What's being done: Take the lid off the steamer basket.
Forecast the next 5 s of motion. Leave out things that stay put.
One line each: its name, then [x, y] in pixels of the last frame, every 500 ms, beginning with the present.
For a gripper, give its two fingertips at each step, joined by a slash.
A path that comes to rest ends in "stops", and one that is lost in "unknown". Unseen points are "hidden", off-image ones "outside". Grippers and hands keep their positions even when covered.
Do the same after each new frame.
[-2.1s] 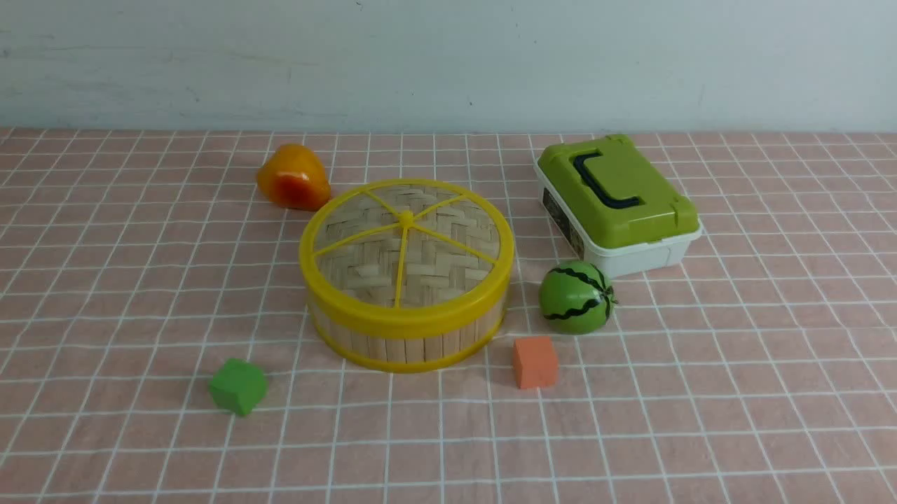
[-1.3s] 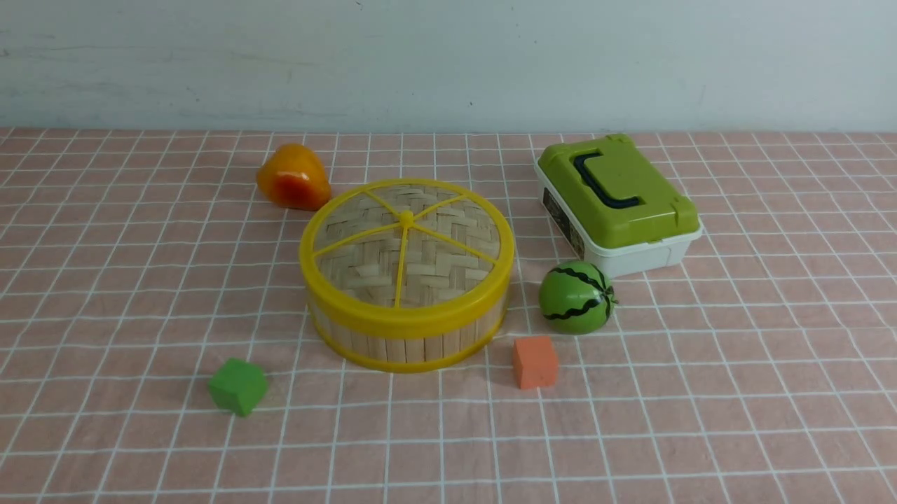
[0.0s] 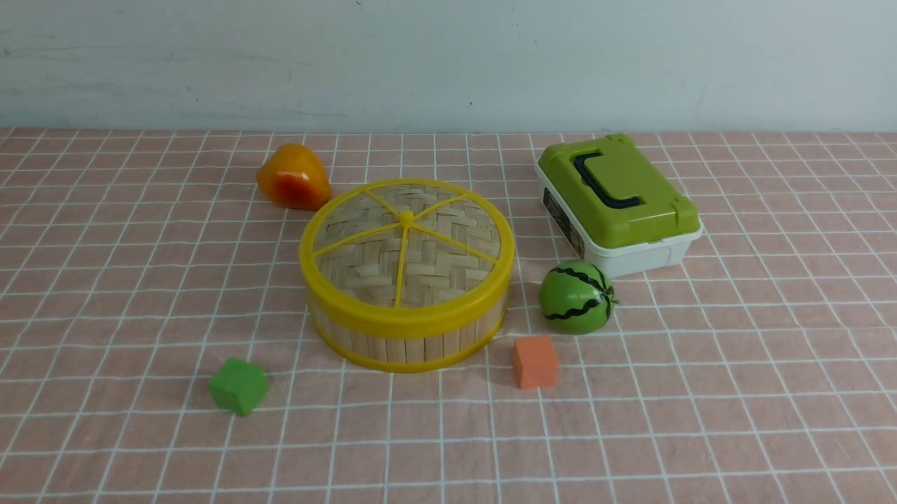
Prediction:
yellow-rimmed woven steamer lid: [408, 253] [408, 253] [408, 253] [408, 253] [408, 253] [408, 253] [408, 253] [408, 253] [408, 253] [408, 252] [287, 214]
robot's left gripper: outside outside outside [5, 289]/[5, 289] [261, 299]/[261, 299] [375, 203]/[376, 203] [383, 209]/[417, 215] [394, 215]/[416, 219] [395, 216]/[414, 219] [404, 219]/[416, 221] [352, 61]/[366, 63]

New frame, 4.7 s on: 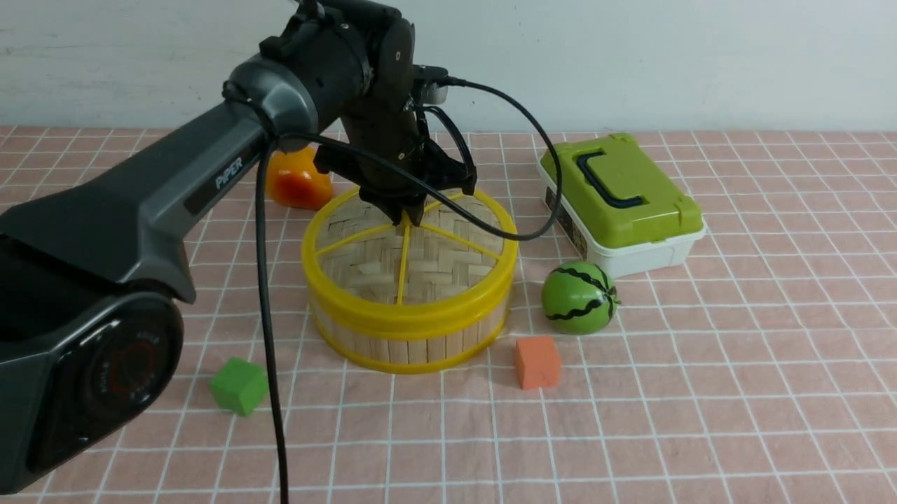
yellow-rimmed woven steamer lid: [409, 249] [226, 197] [183, 237] [210, 274] stops
robot's left gripper: [405, 213]/[416, 215] [243, 45]/[259, 47] [163, 215]/[176, 216] [173, 208]/[214, 204] outside outside [3, 494]/[3, 494] outside outside stops

